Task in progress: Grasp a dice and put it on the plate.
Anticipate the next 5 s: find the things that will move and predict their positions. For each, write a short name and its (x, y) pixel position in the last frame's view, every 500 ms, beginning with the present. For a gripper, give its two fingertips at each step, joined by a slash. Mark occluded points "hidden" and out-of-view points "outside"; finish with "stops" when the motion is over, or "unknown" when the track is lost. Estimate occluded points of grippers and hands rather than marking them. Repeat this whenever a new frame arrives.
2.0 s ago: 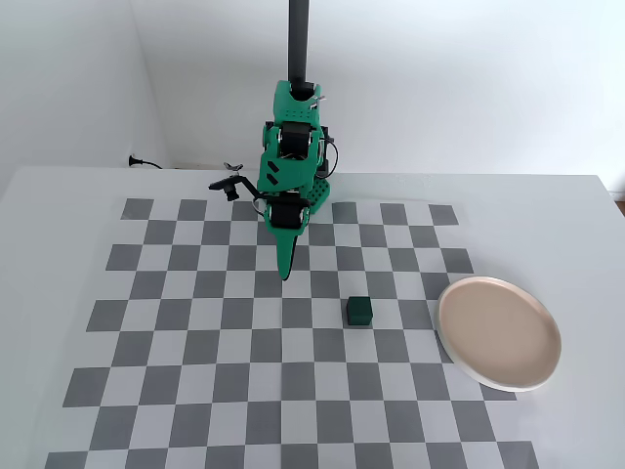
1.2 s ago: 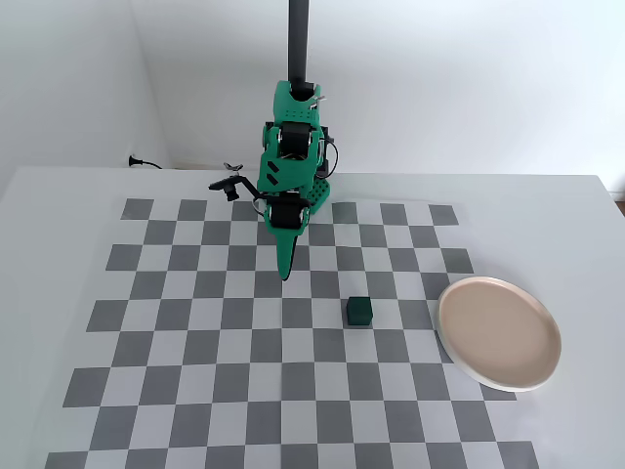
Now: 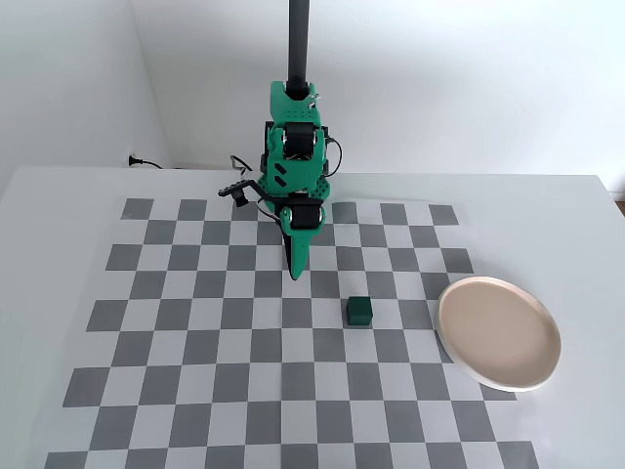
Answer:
dark green cube: (359, 311) (359, 311) (359, 311) (359, 311) (359, 311) (359, 311) (359, 311) (359, 311) (356, 312) (398, 306) (439, 301)
gripper: (294, 282)/(294, 282) (276, 281)/(276, 281) (298, 281)/(322, 280) (316, 282)/(353, 276) (334, 279)/(372, 270) (345, 294)/(379, 285) (346, 308)/(379, 298) (346, 317)/(379, 308) (346, 319)/(362, 314) (368, 305)/(384, 298) (423, 280)/(438, 271)

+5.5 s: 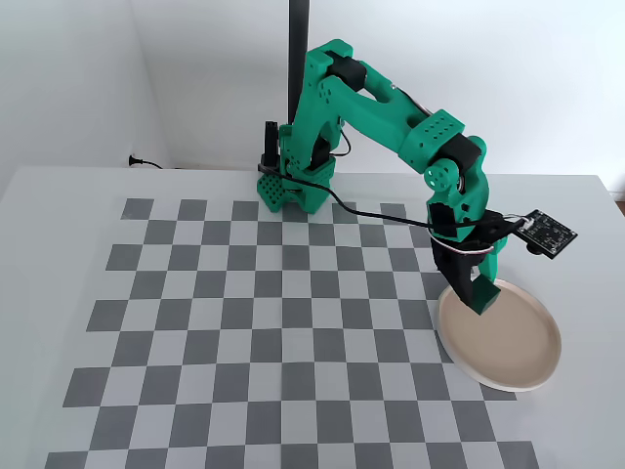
dark green cube: (481, 295) (505, 321) stops
gripper: (471, 305)/(485, 294) (497, 329)/(511, 317) (497, 312)/(523, 290) (483, 258)/(502, 245) (422, 202)/(422, 202) (346, 195)/(347, 195) (300, 246)/(300, 246) (288, 280)/(288, 280) (285, 285)/(285, 285) (284, 283)/(284, 283) (279, 282)/(279, 282)

